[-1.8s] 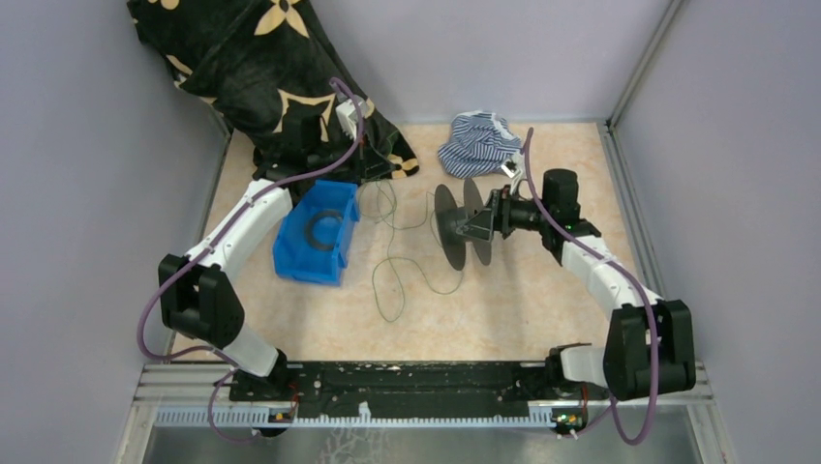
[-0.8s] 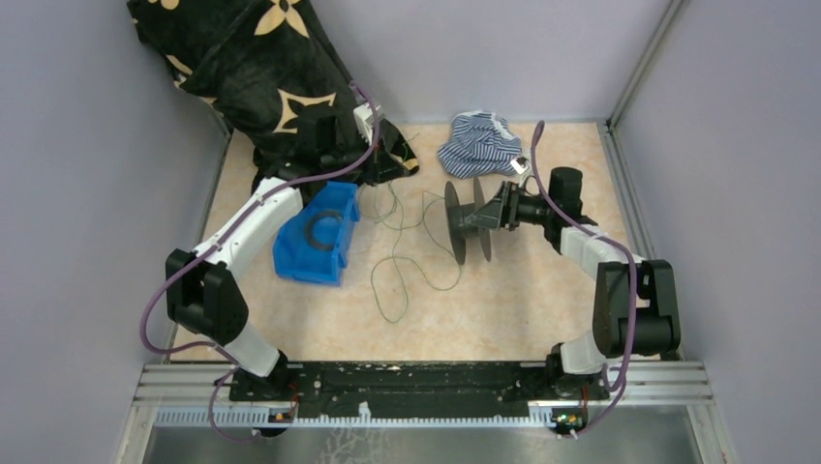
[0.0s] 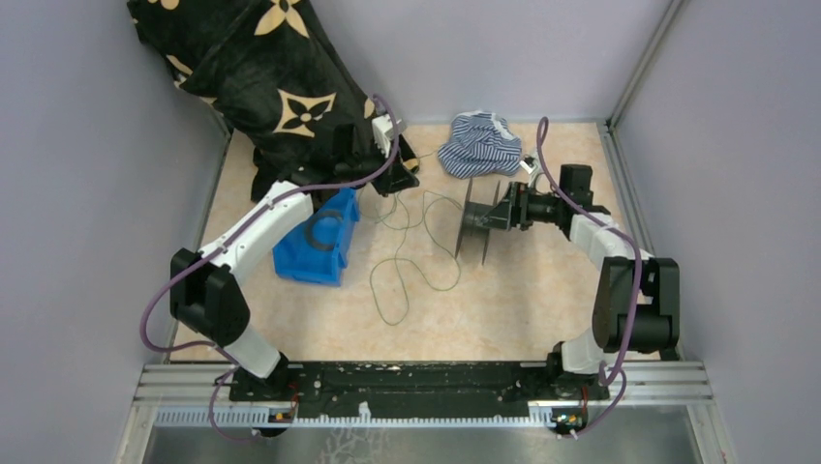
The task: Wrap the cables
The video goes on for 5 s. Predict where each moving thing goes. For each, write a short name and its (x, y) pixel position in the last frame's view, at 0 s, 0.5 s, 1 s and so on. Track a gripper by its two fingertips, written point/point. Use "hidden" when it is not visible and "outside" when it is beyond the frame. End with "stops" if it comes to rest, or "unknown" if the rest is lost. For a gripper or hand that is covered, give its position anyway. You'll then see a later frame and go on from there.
black cable spool: (478, 219) (478, 219) (478, 220) (478, 222) (477, 225) (478, 230) (480, 236) (484, 240) (491, 227) (489, 200) (480, 177)
robot's left gripper: (419, 183)/(419, 183) (424, 190)/(424, 190) (430, 195)/(430, 195) (435, 200)/(435, 200) (437, 202)/(437, 202) (437, 205)/(437, 205) (437, 205)/(437, 205) (437, 205)/(437, 205) (434, 202)/(434, 202) (423, 197)/(423, 197) (423, 197)/(423, 197)
robot's right gripper: (477, 222)/(489, 220) (481, 215)/(496, 212) (483, 214)/(500, 211) (482, 213)/(499, 209) (479, 214)/(491, 209) (479, 208)/(491, 203) (484, 208)/(494, 204) (488, 209)/(494, 206) (500, 203)/(501, 203) (507, 162)/(508, 161) (486, 146)/(486, 145)

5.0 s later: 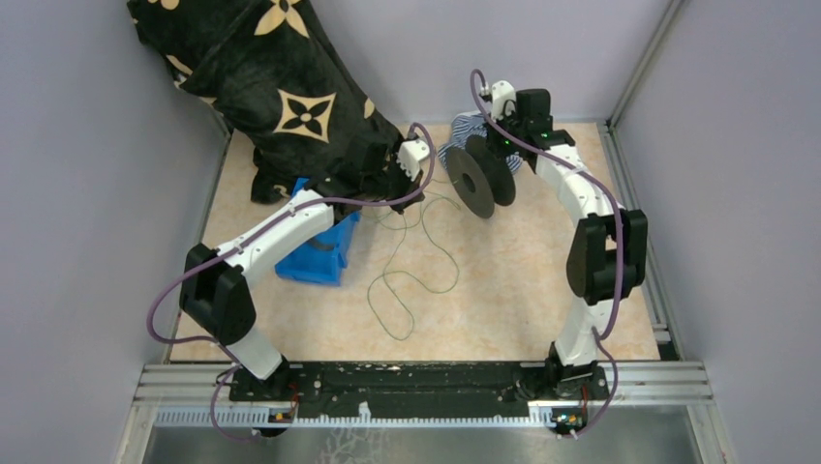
black cable spool: (480, 177) (472, 173) (463, 165) (464, 168) (469, 174) (473, 183) (473, 185) (476, 189) (480, 196) (489, 210) (490, 214)
robot's left gripper: (423, 197)/(423, 197) (425, 199)/(425, 199) (427, 200)/(427, 200) (428, 194)/(428, 194) (428, 195)/(428, 195) (432, 186)/(432, 186) (428, 175)/(428, 175) (428, 177)/(428, 177) (431, 173)/(431, 173) (434, 176)/(434, 176) (435, 181)/(435, 181)
robot's right gripper: (485, 145)/(486, 145) (475, 142)/(476, 141) (460, 134)/(460, 134) (460, 138)/(468, 134) (481, 165)/(490, 161) (492, 181)/(494, 180) (491, 183)/(495, 180) (489, 183)/(498, 179) (491, 183)/(499, 179) (502, 191)/(505, 190) (507, 198)/(508, 198)

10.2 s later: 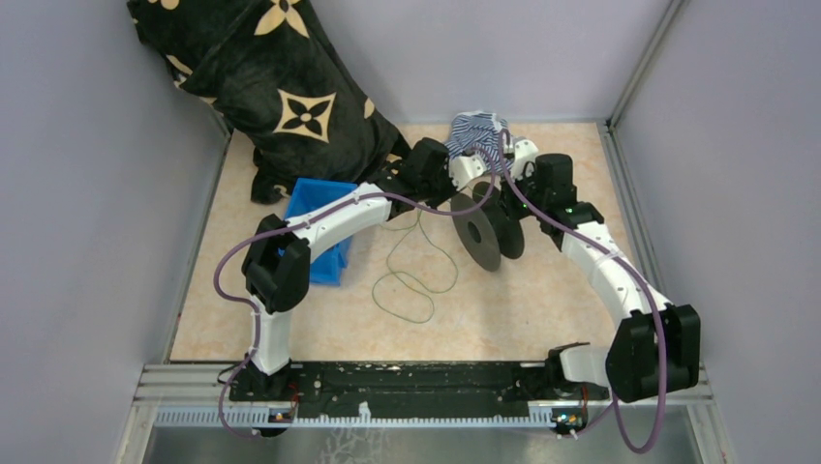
black cable spool: (488, 226) (486, 221) (487, 212) (486, 209) (490, 216) (491, 221) (489, 220) stops
robot's left gripper: (448, 193)/(448, 193) (444, 198)/(444, 198) (438, 193)/(438, 193) (439, 194)/(439, 194) (447, 190)/(447, 190) (451, 184)/(451, 184) (445, 176)/(445, 176) (450, 179)/(450, 179) stops
robot's right gripper: (498, 201)/(500, 201) (501, 198)/(501, 197) (498, 186)/(499, 186) (491, 184)/(502, 180) (514, 207)/(519, 206) (513, 212)/(514, 211) (511, 209)/(512, 209) (510, 207)/(511, 207) (505, 206)/(507, 205) (501, 204)/(504, 203) (495, 204)/(501, 202)

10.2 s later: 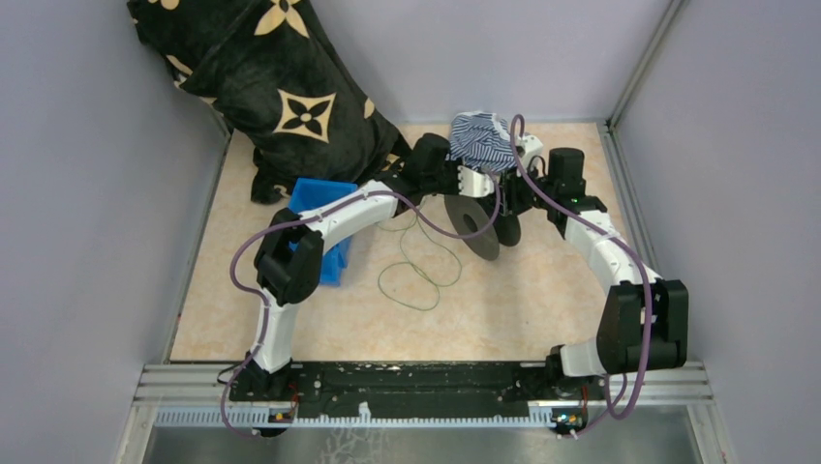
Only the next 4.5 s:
robot's right gripper: (486, 200)/(495, 196) (487, 197)/(496, 194) (486, 198)/(496, 195) (485, 199)/(495, 195) (485, 199)/(495, 195) (487, 198)/(496, 195) (488, 197)/(494, 195) (493, 195)/(494, 195) (501, 193)/(501, 193) (505, 197)/(506, 197)

